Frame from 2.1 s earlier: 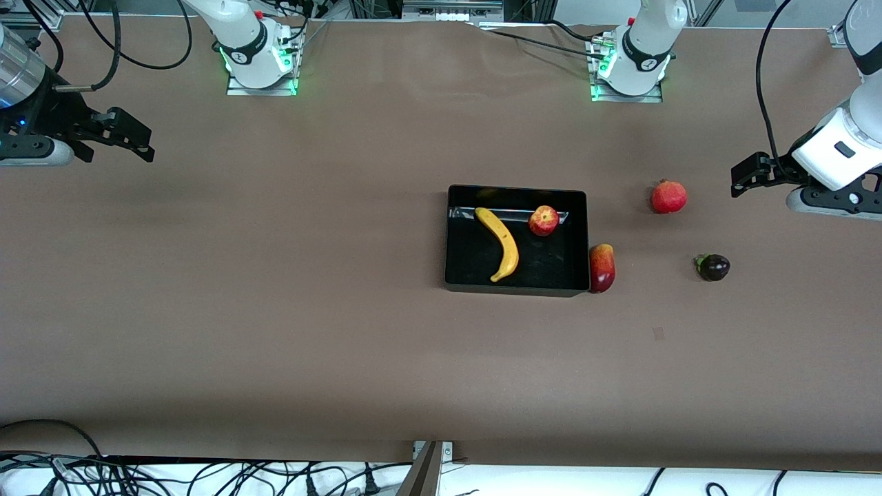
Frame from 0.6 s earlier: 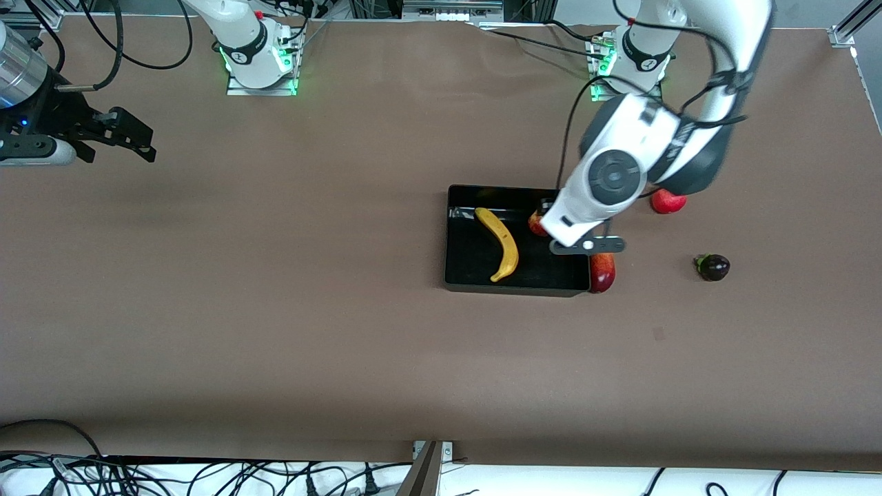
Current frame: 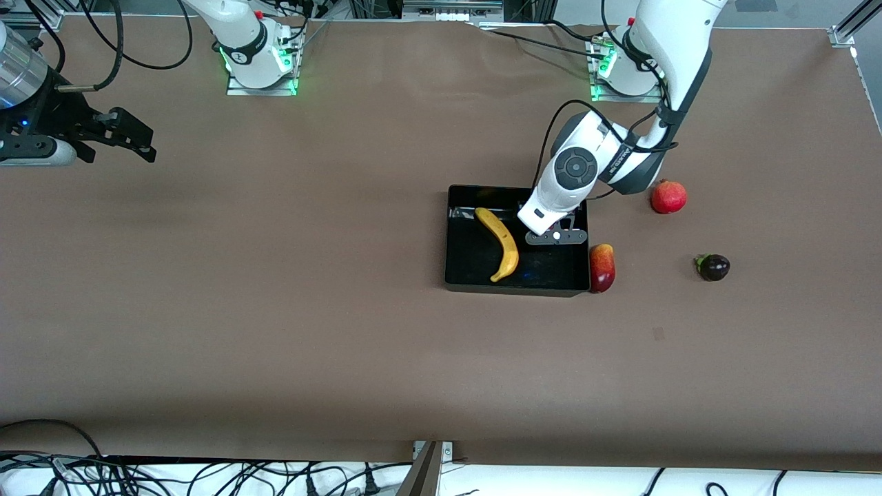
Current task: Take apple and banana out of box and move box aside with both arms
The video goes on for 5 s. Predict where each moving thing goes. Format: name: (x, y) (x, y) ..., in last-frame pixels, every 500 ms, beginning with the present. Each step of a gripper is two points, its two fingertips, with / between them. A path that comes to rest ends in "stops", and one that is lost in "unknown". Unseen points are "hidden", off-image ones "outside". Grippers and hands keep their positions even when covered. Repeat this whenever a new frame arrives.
yellow banana: (503, 244) (503, 244) (503, 244) (503, 244) (503, 244) (503, 244) (503, 244) (503, 244) (493, 244) (504, 243) (589, 258)
robot's left gripper: (524, 218)/(559, 216) (527, 219)/(553, 218) (572, 213)/(602, 211) (627, 218)/(655, 221) (608, 213)/(641, 217) (607, 223)/(649, 230) (518, 232)/(557, 233) (480, 236)/(516, 237) (484, 238)/(506, 239) (495, 240)/(508, 240) (575, 243)/(591, 242)

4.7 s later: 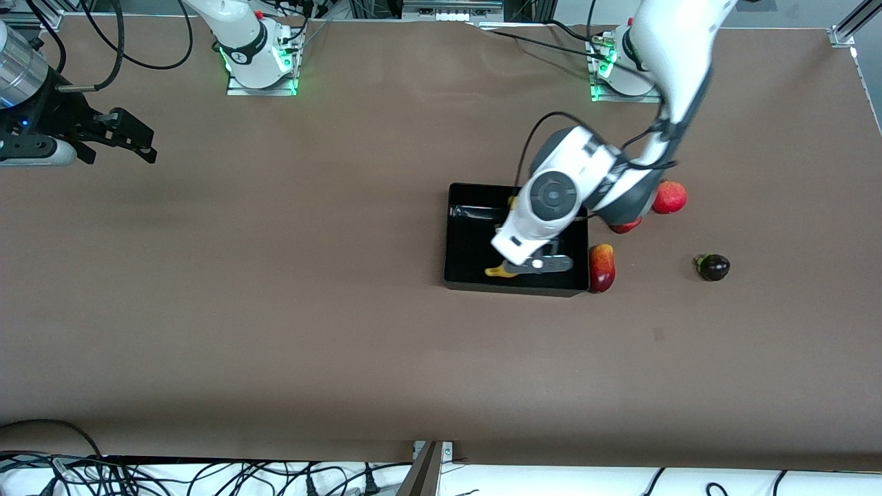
yellow banana: (514, 242) (653, 270) (666, 281) (659, 279) stops
robot's left gripper: (517, 237)/(531, 236) (647, 263)/(662, 262) (662, 276)/(677, 277) (673, 281)/(713, 285) (730, 244)/(785, 247) (732, 224)/(785, 221) (715, 196)/(768, 195) stops
robot's right gripper: (102, 161)/(157, 160) (102, 161)/(157, 160) (103, 161)/(158, 160) (102, 163)/(157, 163) (102, 164)/(157, 163) (102, 164)/(157, 164) (102, 164)/(157, 163) (103, 163)/(158, 163) (103, 163)/(158, 163) (103, 163)/(158, 163) (174, 181)/(223, 175)

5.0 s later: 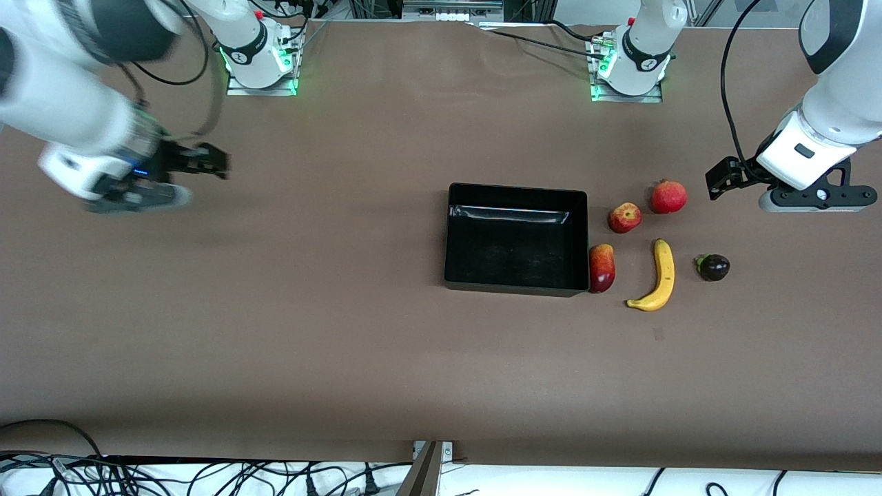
black rectangular box: (517, 240) (517, 240) (517, 240) (515, 241) (512, 244) (510, 247) (438, 262) (337, 273) (265, 263) (259, 254) (259, 254)
robot's right gripper: (181, 182)/(230, 176) (268, 196)/(314, 186) (394, 210)/(433, 210) (440, 211)/(476, 210) (442, 217)/(467, 216) (448, 226)/(449, 226) (377, 247)/(378, 247) (253, 266)/(254, 266) (205, 251)/(206, 251) (204, 241)/(207, 241) (161, 241)/(194, 237)

